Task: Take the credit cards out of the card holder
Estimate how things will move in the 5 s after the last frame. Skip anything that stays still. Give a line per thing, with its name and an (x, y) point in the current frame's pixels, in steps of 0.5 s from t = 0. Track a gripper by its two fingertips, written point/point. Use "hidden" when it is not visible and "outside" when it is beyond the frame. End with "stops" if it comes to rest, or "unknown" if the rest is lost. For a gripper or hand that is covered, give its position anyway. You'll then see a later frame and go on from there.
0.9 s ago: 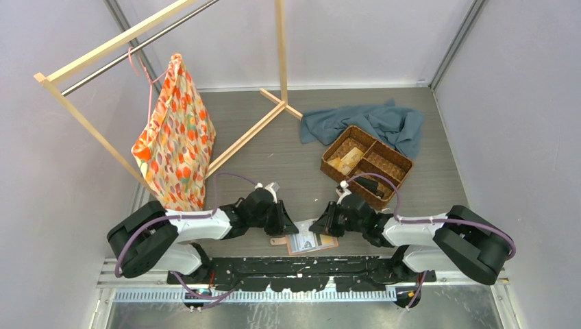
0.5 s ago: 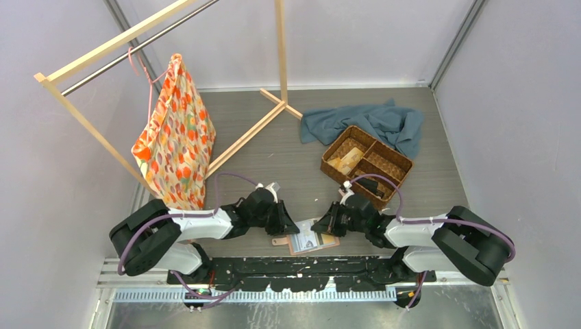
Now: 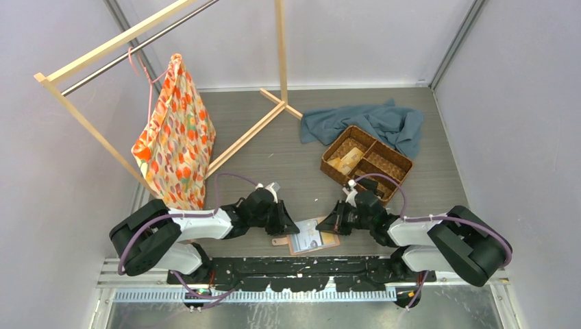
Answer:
silver credit card: (311, 233) (315, 233) (318, 234) (322, 224) (326, 212) (348, 189) (371, 169) hidden hidden hidden (385, 167)
robot's left gripper: (296, 231)/(298, 230) (290, 228)/(292, 227) (287, 229)/(289, 228) (282, 231)/(284, 230) (280, 231)/(283, 230) (280, 229)/(283, 228) (278, 230)/(281, 229) (277, 230)/(280, 230) (276, 230)/(279, 229) (275, 231)/(277, 230) (273, 215)/(277, 214)
robot's right gripper: (317, 227)/(317, 227) (323, 226)/(323, 226) (326, 230)/(326, 230) (327, 226)/(327, 226) (328, 214)/(328, 214) (354, 181)/(354, 181) (390, 159)/(390, 159) (405, 158)/(405, 158) (397, 162)/(397, 162) (401, 145)/(393, 165) (408, 113)/(415, 140)

